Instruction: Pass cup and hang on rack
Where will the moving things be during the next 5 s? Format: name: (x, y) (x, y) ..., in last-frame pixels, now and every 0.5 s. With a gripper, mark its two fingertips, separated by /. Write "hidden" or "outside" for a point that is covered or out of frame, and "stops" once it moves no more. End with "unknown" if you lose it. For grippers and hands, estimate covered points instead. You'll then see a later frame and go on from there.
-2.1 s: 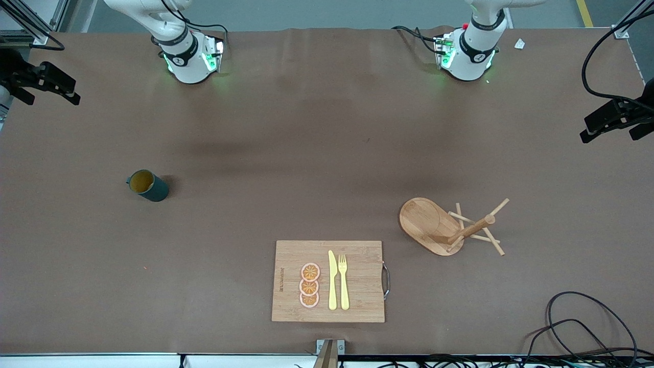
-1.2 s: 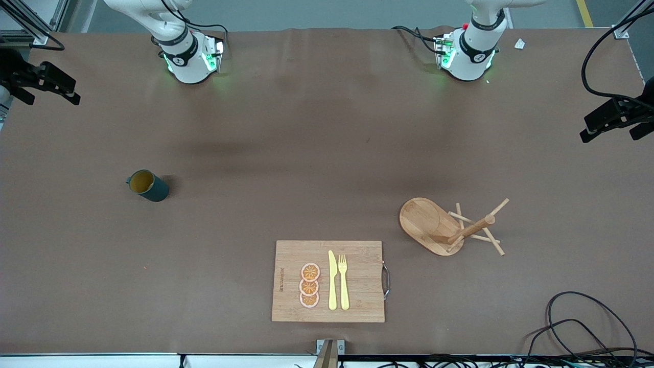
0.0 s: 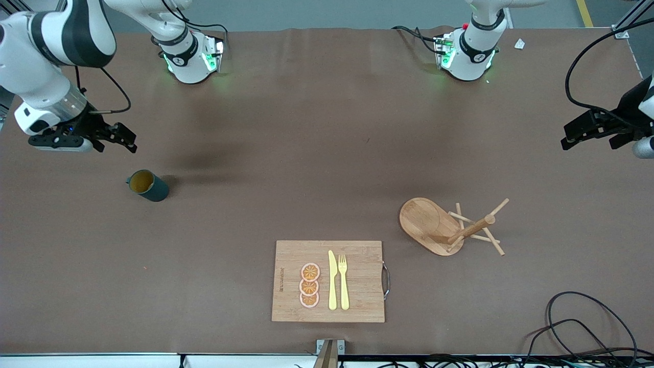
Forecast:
dark teal mug: (148, 186) (148, 186) (148, 186) (148, 186) (148, 186) (148, 186) (148, 186) (150, 184) (152, 182) (197, 163) (269, 136)
robot's right gripper: (103, 149)/(133, 150) (118, 170)/(146, 172) (129, 176)/(156, 179) (139, 175)/(165, 178) (145, 177)/(170, 180) (151, 178)/(168, 181) (152, 181)/(161, 182) (155, 182)/(157, 182) (157, 182)/(158, 182) (180, 167)/(181, 168) (272, 137)/(273, 138)

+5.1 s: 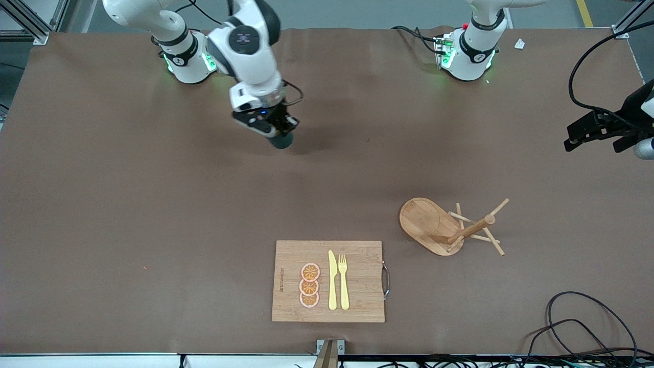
dark teal mug: (278, 133) (322, 141) (331, 143) stops
robot's left gripper: (568, 148)/(613, 148) (566, 154)/(609, 154) (559, 162)/(600, 160) (555, 164)/(593, 157) (534, 163)/(571, 153) (497, 156)/(532, 144) (467, 149)/(503, 134) (428, 137)/(463, 120) (371, 125)/(405, 108) (338, 117)/(366, 100) (320, 126)/(343, 110)
robot's right gripper: (282, 134)/(283, 134) (327, 144)/(328, 145) (332, 146)/(333, 146) (338, 146)/(340, 147) (334, 142)/(346, 151) (329, 135)/(349, 151) (314, 137)/(335, 155) (228, 141)/(258, 157) (136, 152)/(173, 159) (61, 149)/(103, 150) (25, 149)/(68, 148)

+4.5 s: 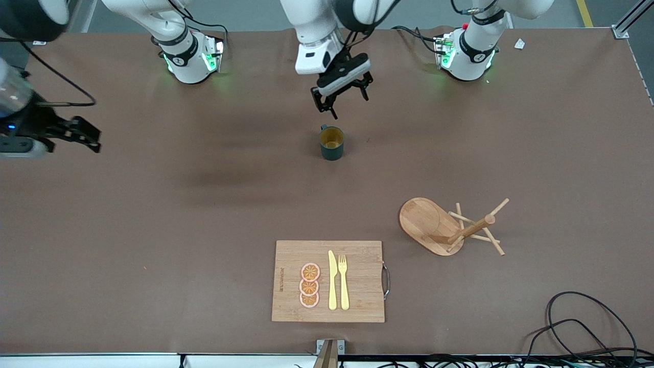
dark teal mug: (331, 143) (331, 143) (331, 143) (331, 143) (332, 143) (328, 145) (328, 153) (339, 163) (358, 173) (382, 181) (410, 189)
robot's left gripper: (337, 117)/(365, 100) (320, 126)/(343, 111) (315, 133)/(337, 120) (317, 138)/(337, 125) (322, 140)/(336, 131) (322, 139)/(326, 136) (317, 147)/(321, 143) (323, 150)/(327, 144) (343, 160)/(346, 153) (371, 169)/(374, 162) (419, 177)/(422, 171)
robot's right gripper: (57, 149)/(99, 149) (25, 149)/(68, 148) (31, 151)/(73, 148) (32, 151)/(74, 148) (32, 151)/(74, 148) (27, 148)/(69, 145) stops

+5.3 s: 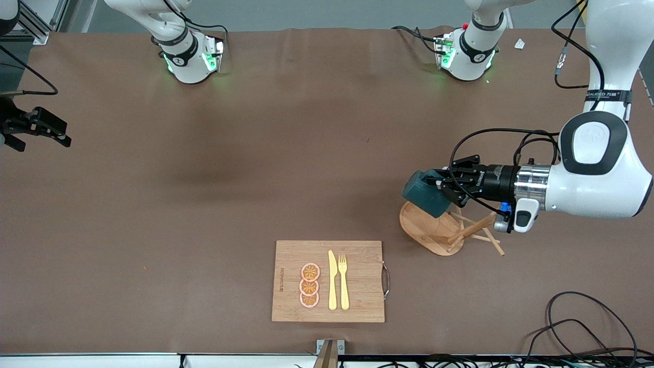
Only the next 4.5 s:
dark teal mug: (426, 193) (439, 200) (452, 207) (455, 210) (451, 222) (451, 222) stops
robot's left gripper: (428, 180)/(431, 174) (446, 188)/(449, 183) (456, 193)/(458, 188) (458, 196)/(460, 191) (463, 206)/(467, 191) (484, 207)/(494, 186) (483, 185)/(511, 175) (494, 173)/(529, 170) (513, 151)/(555, 151) (541, 126)/(584, 125)

